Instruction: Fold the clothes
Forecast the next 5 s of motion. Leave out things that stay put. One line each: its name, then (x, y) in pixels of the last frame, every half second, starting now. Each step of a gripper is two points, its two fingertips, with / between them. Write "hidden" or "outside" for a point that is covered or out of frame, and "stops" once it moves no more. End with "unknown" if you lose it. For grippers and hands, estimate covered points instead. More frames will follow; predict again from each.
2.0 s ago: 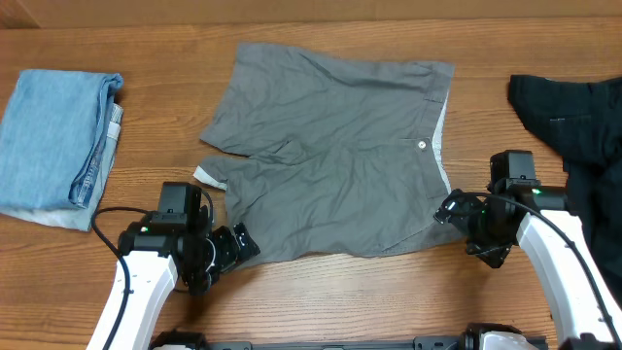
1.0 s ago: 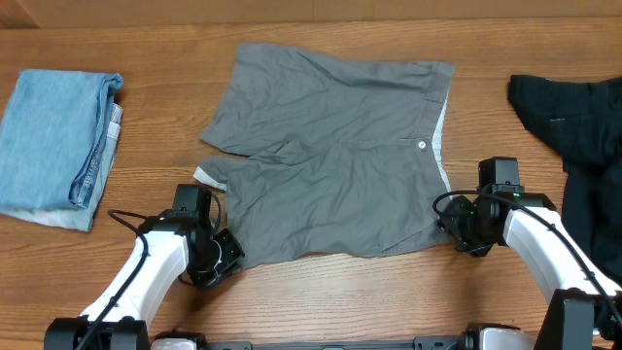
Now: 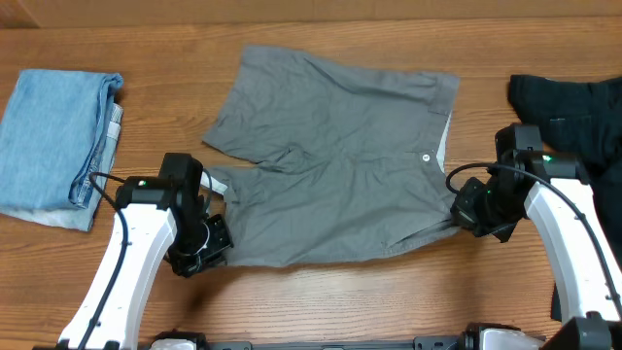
grey shorts: (331, 162) (332, 180) (331, 157) (335, 136) (340, 128) (340, 128) (346, 126) (351, 128) (343, 147) (332, 164) (332, 161)
robot's left gripper: (224, 264)/(224, 264) (213, 263)/(213, 263) (209, 151)/(209, 151) (225, 88)/(225, 87) (223, 80)/(261, 75) (273, 96)/(273, 96) (272, 97)/(272, 97) (272, 102)/(279, 102) (257, 152)/(257, 152) (225, 117)/(228, 116) (177, 140)/(219, 124)
robot's right gripper: (458, 224)/(458, 224) (459, 229)/(459, 229) (458, 159)/(458, 159) (460, 117)/(460, 117) (446, 88)/(474, 121) (427, 100)/(427, 100) (438, 117)/(438, 117) (433, 119)/(439, 121) (411, 149)/(420, 151) (379, 147)/(410, 154) (382, 106)/(424, 117)

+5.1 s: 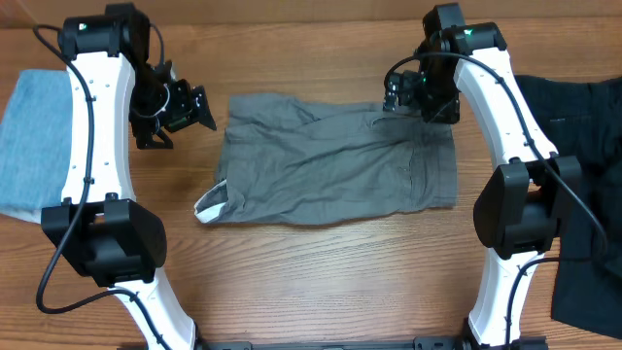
robot's left gripper: (177, 145)/(217, 127) (202, 253)/(239, 227) (205, 234)/(235, 204) (234, 209)/(234, 209) (261, 177)/(261, 177) (249, 185)/(287, 185) (260, 182)/(262, 182) (245, 161)/(283, 160) (237, 148)/(274, 124) (249, 145)/(278, 123) (282, 141)/(282, 141)
robot's right gripper: (386, 108)/(429, 119) (390, 121)/(434, 128) (389, 119)/(433, 123) (389, 118)/(433, 122) (389, 119)/(433, 123) (389, 118)/(433, 122) (390, 120)/(434, 124) (389, 125)/(433, 129) stops

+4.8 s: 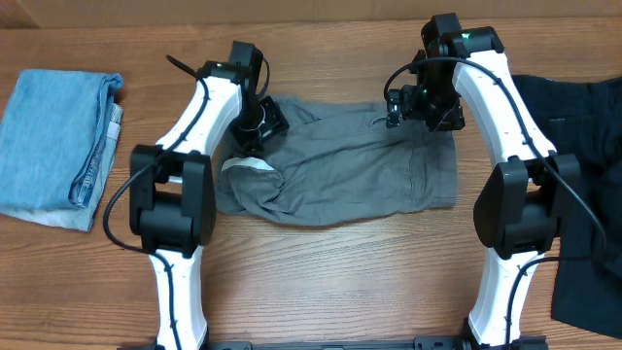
grey shorts: (337, 161) (334, 159) (334, 158) (333, 157) (332, 155) (331, 155) (330, 155) (330, 155) (331, 155) (333, 155) (322, 153)
robot's left gripper: (265, 146)/(284, 133) (279, 110)/(280, 109) (255, 109)/(282, 95) (263, 126)/(263, 126) (249, 158)/(250, 157) (204, 122)/(249, 109) (222, 171)/(259, 159) (219, 149)/(257, 138) (209, 171)/(248, 164) (242, 166)/(249, 164) (222, 153)/(222, 153)
robot's right gripper: (389, 125)/(433, 129) (389, 125)/(433, 129) (399, 126)/(411, 127) (398, 133)/(398, 133) (397, 134)/(398, 134) (389, 108)/(417, 112) (386, 113)/(416, 119) (386, 114)/(416, 119) (386, 114)/(416, 120) (391, 117)/(412, 120) (388, 140)/(388, 140)

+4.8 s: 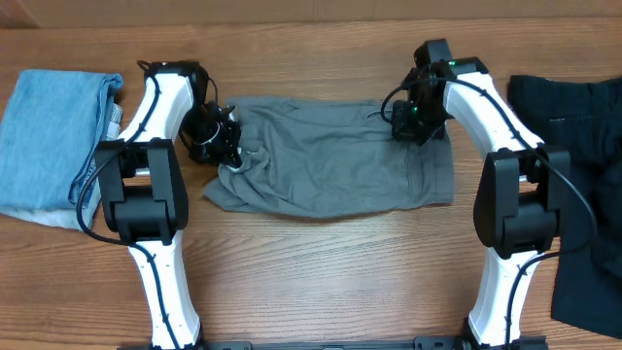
grey shorts: (334, 157) (304, 148) (314, 153) (332, 158) (339, 160) (339, 160) (339, 160) (339, 160) (340, 160) (348, 171) (350, 173)
robot's left gripper: (240, 168)/(240, 168) (201, 133)/(201, 133) (250, 129)/(250, 129) (302, 153)/(303, 153) (306, 92)/(328, 97) (260, 128)/(260, 128) (296, 115)/(299, 115) (293, 122)/(296, 122) (315, 164)/(317, 164) (318, 195)/(332, 197) (331, 194)/(331, 194)
robot's right gripper: (399, 138)/(399, 138) (350, 124)/(358, 125) (398, 111)/(398, 111) (403, 115)/(403, 115) (402, 113)/(403, 113) (402, 114)/(404, 115) (403, 114)/(407, 115) stops

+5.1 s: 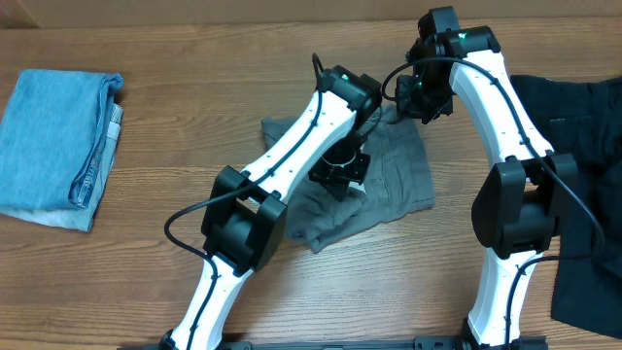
grey shorts: (350, 173) (350, 173) (349, 175) (349, 175) (350, 174) (350, 172) (353, 162) (356, 152) (364, 147) (374, 143) (383, 140)
robot's left gripper: (339, 198)/(339, 198) (350, 211)/(350, 211) (310, 136)/(312, 136) (315, 128)/(324, 129) (291, 119)/(324, 122) (313, 185)/(341, 189) (307, 185)/(331, 191) (292, 131)/(318, 130) (282, 123)/(303, 121) (354, 149)/(354, 149) (368, 152)/(368, 152)
robot's right gripper: (400, 114)/(410, 115) (401, 114)/(411, 116) (401, 115)/(412, 116) (401, 112)/(414, 114) (415, 129)/(448, 139) (399, 171)/(400, 171) (403, 153)/(404, 153) (392, 132)/(393, 132) (445, 120)/(446, 120) (427, 114)/(427, 114) (424, 115)/(424, 115)

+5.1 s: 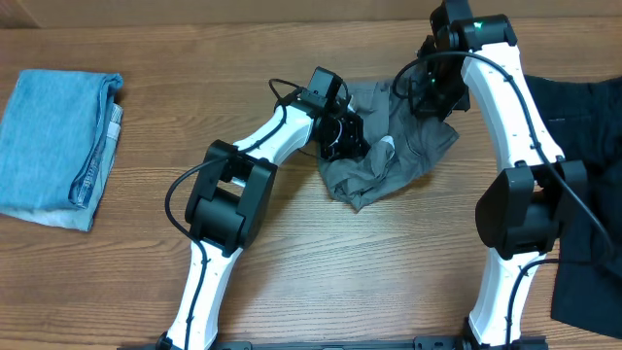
grey shorts: (385, 139) (366, 145) (347, 150) (328, 156) (324, 160) (320, 165) (316, 169) (312, 172) stops
robot's left gripper: (370, 151)/(370, 151) (370, 148)/(370, 148) (329, 110)/(330, 109) (269, 125)/(273, 124) (271, 141)/(274, 140) (270, 140)/(272, 139) (271, 139)/(273, 139) (269, 94)/(270, 94) (296, 105)/(296, 105) (289, 121)/(289, 121) (298, 125)/(301, 123)
robot's right gripper: (420, 115)/(420, 115) (373, 125)/(374, 125) (355, 129)/(356, 129) (329, 147)/(337, 146) (274, 155)/(315, 146) (379, 88)/(413, 97) (334, 125)/(335, 126) (308, 139)/(308, 139) (305, 152)/(305, 152) stops

